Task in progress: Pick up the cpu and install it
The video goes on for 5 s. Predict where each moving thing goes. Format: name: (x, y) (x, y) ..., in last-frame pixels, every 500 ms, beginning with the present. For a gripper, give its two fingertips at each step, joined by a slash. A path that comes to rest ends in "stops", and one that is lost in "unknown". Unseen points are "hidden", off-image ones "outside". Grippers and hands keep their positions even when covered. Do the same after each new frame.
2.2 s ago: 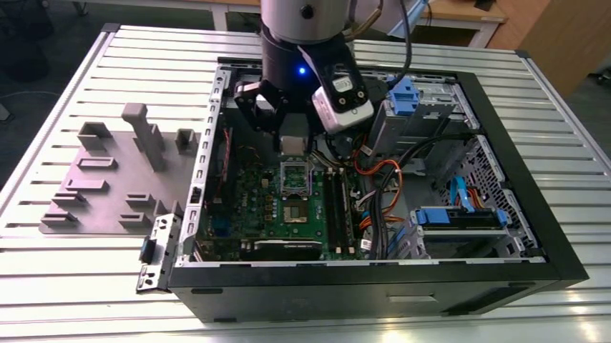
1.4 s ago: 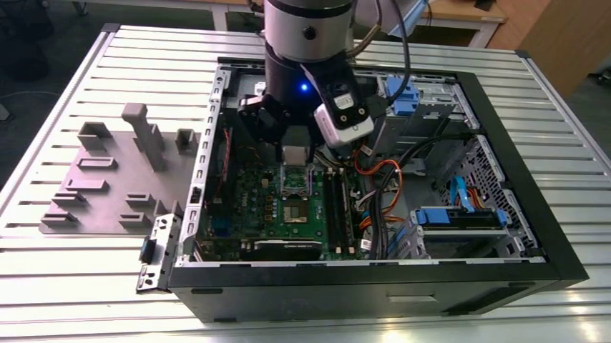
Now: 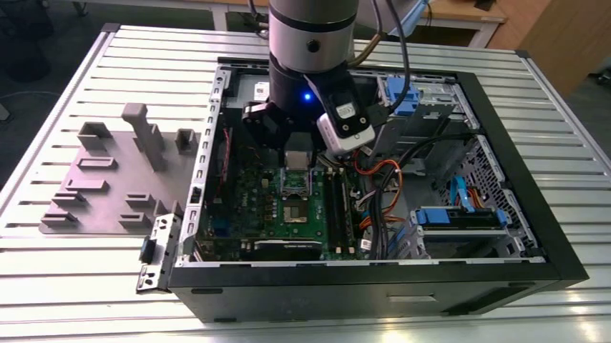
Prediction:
square silver CPU: (298, 160) (298, 162) (297, 165) (297, 167) (297, 171) (297, 174) (297, 177) (296, 180) (296, 183) stops
gripper: (313, 164)/(286, 164) (313, 165)/(286, 165) (312, 167)/(286, 167) (312, 171)/(286, 171) (312, 176)/(286, 176) (312, 178)/(286, 178) (312, 180)/(286, 180) (311, 184)/(286, 184) stops

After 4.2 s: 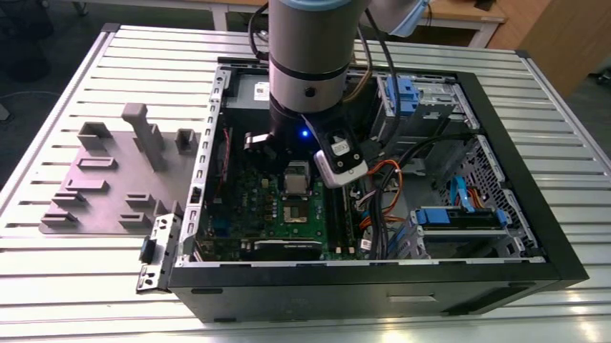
square silver CPU: (296, 184) (296, 185) (296, 185) (296, 186) (296, 188) (296, 189) (296, 190) (296, 192) (297, 196) stops
gripper: (311, 187)/(286, 187) (311, 187)/(287, 187) (312, 189)/(287, 189) (311, 189)/(287, 190) (311, 189)/(287, 190) (311, 190)/(287, 190) (311, 192)/(286, 192) (312, 196)/(287, 196) (312, 200)/(288, 200) stops

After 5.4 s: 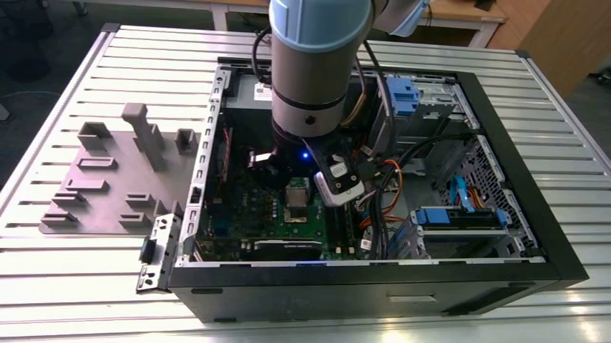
square silver CPU: (297, 197) (297, 199) (296, 201) (296, 203) (296, 205) (296, 208) stops
gripper: (312, 201)/(288, 201) (312, 202)/(288, 202) (312, 205)/(288, 206) (311, 208)/(288, 208) (311, 210)/(288, 210) stops

